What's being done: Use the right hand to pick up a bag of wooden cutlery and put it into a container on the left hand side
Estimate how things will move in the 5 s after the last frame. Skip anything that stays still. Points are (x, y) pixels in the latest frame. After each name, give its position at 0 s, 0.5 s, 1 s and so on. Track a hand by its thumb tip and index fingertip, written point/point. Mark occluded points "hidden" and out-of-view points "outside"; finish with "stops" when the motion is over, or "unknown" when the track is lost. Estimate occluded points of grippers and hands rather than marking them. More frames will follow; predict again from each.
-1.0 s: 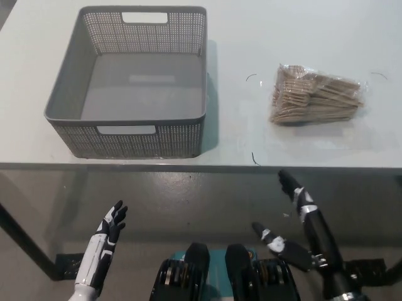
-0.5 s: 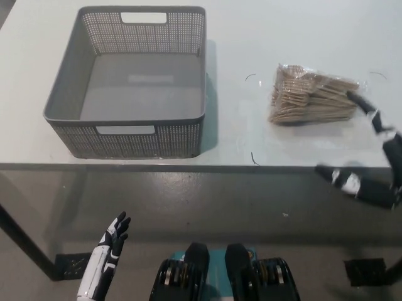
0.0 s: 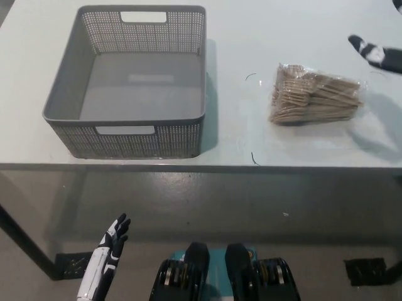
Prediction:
clear bag of wooden cutlery: (316, 96) (316, 96) (316, 96) (316, 96) (316, 96) (315, 99) (315, 104) (313, 105) (306, 98) (298, 78) (293, 41)
left robot hand: (126, 237)/(124, 214) (126, 237)/(124, 214) (129, 234)/(128, 211) (130, 234)/(131, 210) (131, 237)/(133, 210) (132, 238)/(135, 209) (136, 237)/(138, 207) (139, 231)/(142, 200) (140, 226)/(144, 195) (142, 225)/(145, 194) (143, 229)/(146, 199)
right robot hand: (350, 38)/(384, 0) (346, 38)/(359, 0) (340, 53)/(343, 18) (328, 74)/(327, 41) (322, 95)/(320, 63) (318, 110)/(319, 76) (320, 118)/(322, 86) (318, 118)/(321, 87) (311, 111)/(314, 79) (304, 85)/(306, 55) (303, 36)/(301, 12)

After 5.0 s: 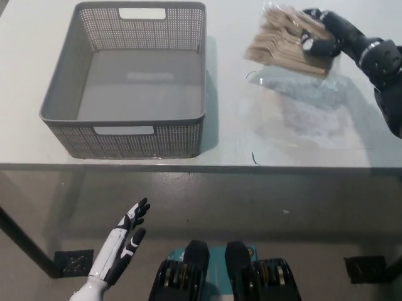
clear bag of wooden cutlery: (293, 41) (252, 22) (175, 28) (144, 60) (149, 112) stops
left robot hand: (143, 229)/(146, 199) (150, 238)/(150, 207) (159, 245)/(156, 211) (169, 255)/(167, 220) (176, 264)/(173, 225) (176, 265)/(175, 227) (163, 254)/(165, 222) (140, 239)/(144, 210) (131, 229)/(135, 203) (134, 225)/(140, 200) (141, 226)/(149, 201)
right robot hand: (303, 36)/(301, 12) (264, 9)/(266, 0) (192, 2)/(190, 0) (145, 22)/(143, 0) (146, 39)/(157, 0) (194, 39)/(210, 1) (234, 103)/(248, 44) (250, 207)/(274, 152) (248, 249)/(275, 199) (242, 248)/(268, 198) (239, 247)/(266, 193)

